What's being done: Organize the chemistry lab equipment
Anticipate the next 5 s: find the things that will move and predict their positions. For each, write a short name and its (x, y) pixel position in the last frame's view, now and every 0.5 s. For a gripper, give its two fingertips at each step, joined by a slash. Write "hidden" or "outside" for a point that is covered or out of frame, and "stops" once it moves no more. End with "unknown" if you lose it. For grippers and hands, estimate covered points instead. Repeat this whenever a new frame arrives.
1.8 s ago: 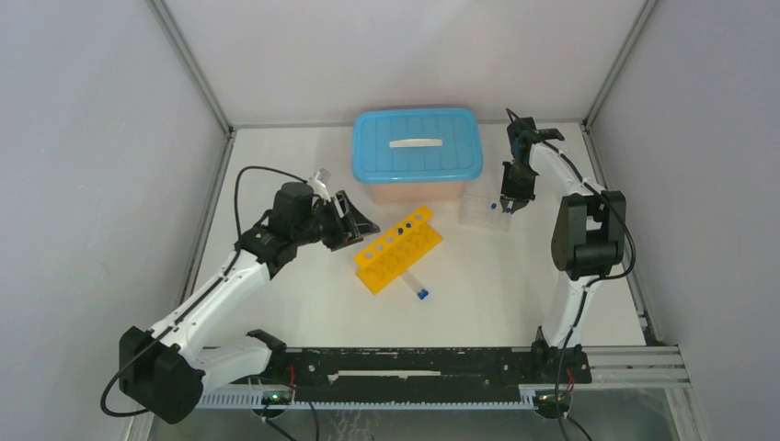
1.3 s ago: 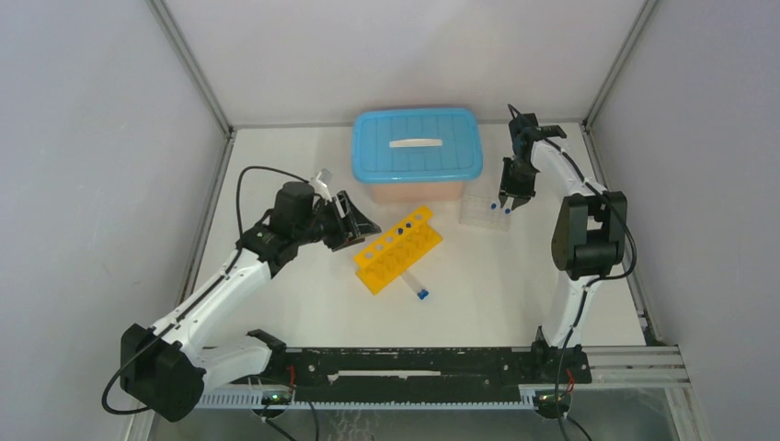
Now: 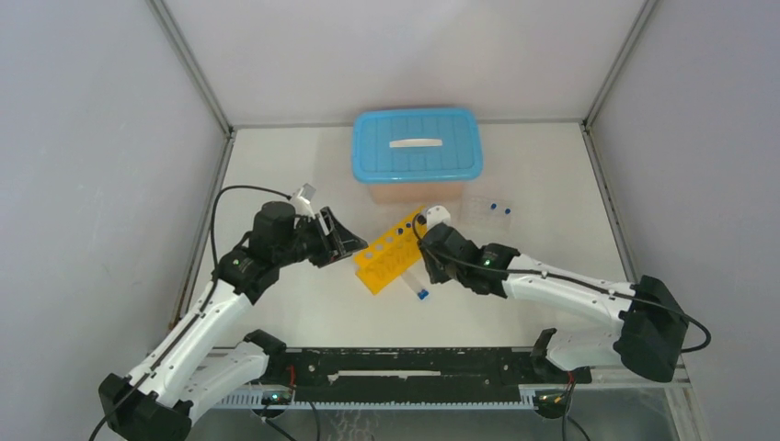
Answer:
blue-capped test tube: (414, 283) (414, 283) (414, 283) (414, 283) (414, 283) (414, 283) (413, 274) (400, 258) (396, 262) (391, 266) (388, 268)
robot's left gripper: (353, 250)/(365, 243) (350, 253)/(363, 246) (350, 255)/(362, 248) (350, 255)/(363, 248) (351, 255)/(364, 248) (351, 256)/(364, 248) (354, 252)/(367, 245) (364, 248)/(375, 238) (369, 247)/(378, 238) (373, 252)/(379, 245) (376, 256)/(380, 252)
robot's right gripper: (428, 267)/(436, 263) (417, 276)/(424, 272) (419, 284)/(426, 280) (418, 286)/(424, 283) (418, 290)/(424, 287) (418, 289)/(420, 288) (416, 279)/(417, 279) (401, 263)/(402, 262) (387, 262)/(388, 261) (386, 268)/(388, 266) (391, 272)/(392, 271)

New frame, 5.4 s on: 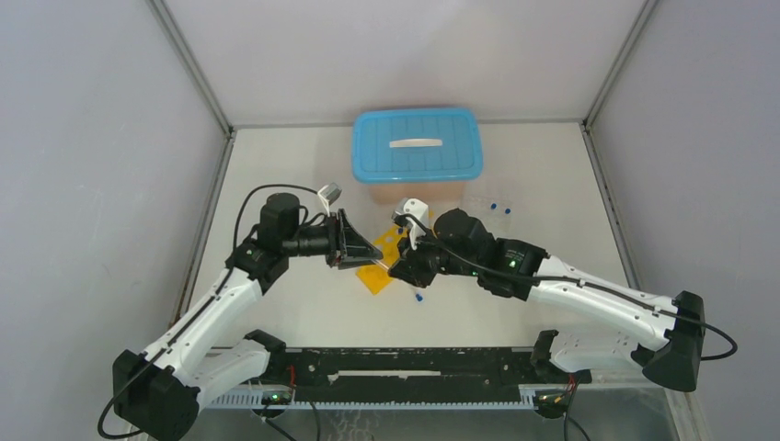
blue-capped test tube: (388, 268) (386, 269) (386, 267) (385, 264) (384, 263) (385, 262) (388, 253) (392, 244) (397, 231) (400, 218) (400, 218)
robot's left gripper: (378, 259)/(382, 255) (380, 258)/(382, 256) (380, 257)/(381, 256) (380, 260)/(382, 258) (381, 261)/(382, 260) (381, 260)/(382, 259) (381, 258)/(382, 257) (384, 257)/(385, 256) (393, 225)/(394, 224) (395, 215)/(395, 213) (395, 214)/(395, 212)
robot's right gripper: (391, 270)/(392, 269) (388, 271)/(389, 270) (390, 268)/(391, 267) (390, 265)/(391, 264) (389, 267)/(390, 266) (390, 266)/(391, 265) (392, 268)/(397, 260) (398, 258)/(406, 246) (418, 236)/(427, 230) (420, 225)/(426, 221) (418, 223)/(422, 220)

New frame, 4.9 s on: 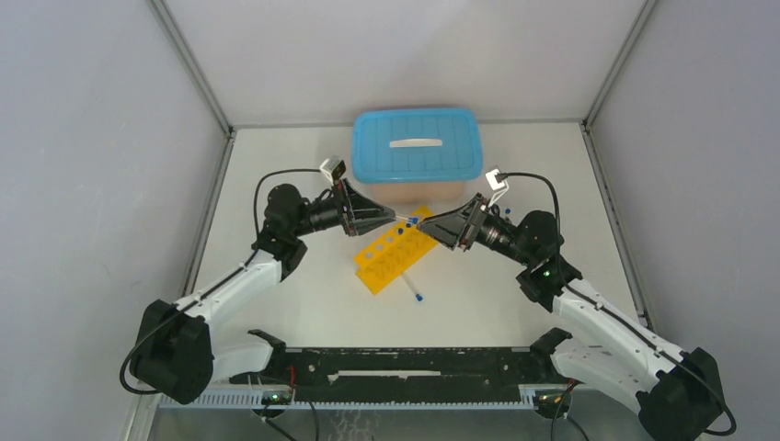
blue-capped test tube: (400, 218) (400, 218) (402, 219) (404, 220) (405, 220) (406, 220) (406, 220) (416, 218) (444, 210) (468, 207) (477, 206)
robot's left gripper: (395, 214)/(395, 212) (395, 213)/(395, 212) (398, 216)/(398, 214) (401, 217)/(401, 216) (402, 218)/(402, 216) (402, 218)/(402, 217) (403, 219)/(403, 216) (401, 223)/(401, 211) (383, 230)/(389, 219) (375, 242)/(383, 232) (374, 237)/(383, 227)
robot's right gripper: (419, 223)/(423, 220) (415, 221)/(419, 218) (412, 221)/(416, 218) (410, 219)/(413, 217) (409, 219)/(412, 217) (409, 220)/(411, 219) (409, 220)/(411, 220) (414, 219)/(415, 218) (444, 192)/(447, 192) (468, 203)/(471, 203) (476, 204)/(479, 204)

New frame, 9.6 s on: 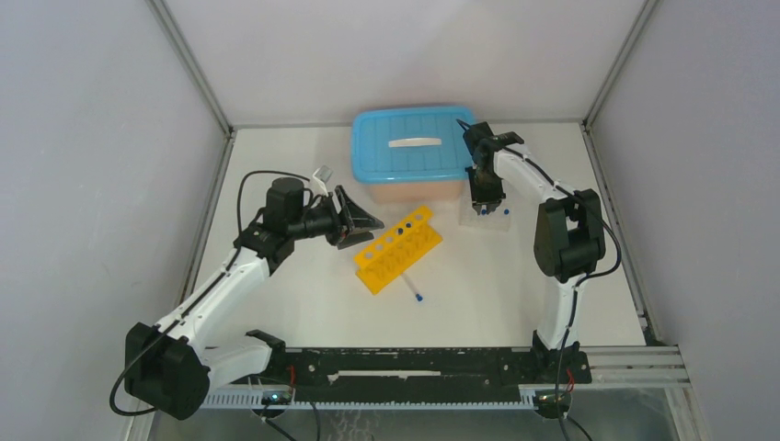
robot's left gripper: (374, 234)/(382, 224) (373, 232)/(382, 222) (370, 234)/(381, 222) (366, 232)/(376, 222) (359, 245)/(370, 236) (352, 251)/(363, 242) (350, 253)/(362, 244) (350, 253)/(361, 244) (350, 252)/(361, 243) (355, 250)/(365, 240) (372, 246)/(381, 235)
robot's right gripper: (482, 212)/(487, 212) (481, 211)/(487, 210) (484, 193)/(490, 192) (456, 229)/(468, 225) (417, 282)/(429, 274) (412, 294)/(423, 286) (408, 297)/(420, 289) (410, 297)/(419, 292) (413, 296)/(414, 295) (423, 294)/(425, 293) (420, 275)/(422, 273)

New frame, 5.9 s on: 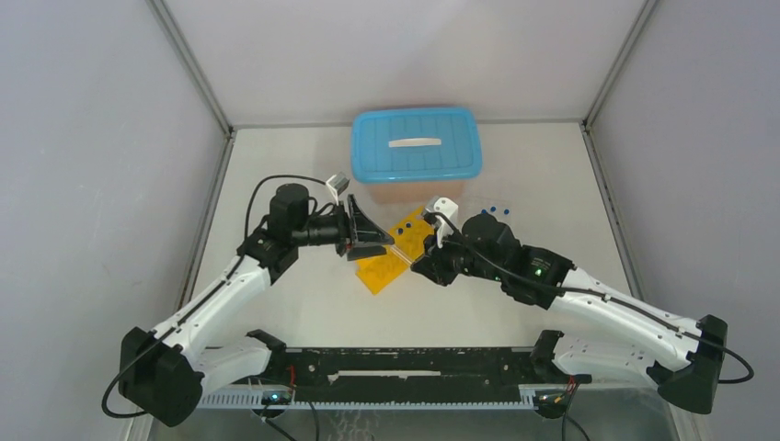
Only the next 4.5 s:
blue-capped test tube: (406, 258) (404, 263) (405, 264) (407, 263) (408, 264) (409, 264) (409, 263) (411, 258) (419, 237) (428, 216)
robot's left gripper: (387, 250)/(394, 240) (395, 254)/(402, 246) (398, 255)/(402, 251) (400, 258)/(403, 255) (401, 258)/(403, 256) (403, 257)/(404, 256) (404, 257)/(405, 256) (407, 253)/(408, 252) (419, 223)/(420, 222) (422, 210)/(422, 209)
robot's right gripper: (413, 265)/(414, 264) (407, 267)/(408, 266) (409, 267)/(410, 265) (410, 267)/(411, 265) (411, 267)/(412, 266) (413, 267)/(414, 264) (413, 266)/(417, 261) (416, 262)/(423, 252) (436, 234)/(445, 225) (438, 226)/(447, 220)

